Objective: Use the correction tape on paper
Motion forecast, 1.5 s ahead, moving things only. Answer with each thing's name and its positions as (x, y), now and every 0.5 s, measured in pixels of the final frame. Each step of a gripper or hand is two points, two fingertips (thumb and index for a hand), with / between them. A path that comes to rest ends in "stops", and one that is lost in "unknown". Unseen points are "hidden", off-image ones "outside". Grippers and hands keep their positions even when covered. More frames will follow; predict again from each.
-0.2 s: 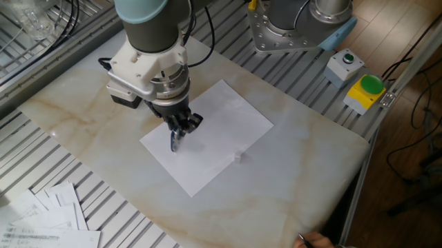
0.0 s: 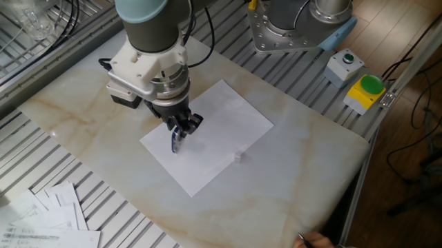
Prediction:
blue correction tape: (177, 140) (179, 142) (181, 144) (189, 155)
black and silver pen: (309, 245) (300, 190) (226, 135) (218, 133)
human hand: (295, 246)/(301, 238) (272, 196)/(269, 177) (208, 155)/(201, 134) (201, 150)/(195, 137)
gripper: (185, 134)/(172, 127) (187, 138)/(171, 130) (185, 136)/(167, 127) (178, 131)/(162, 124)

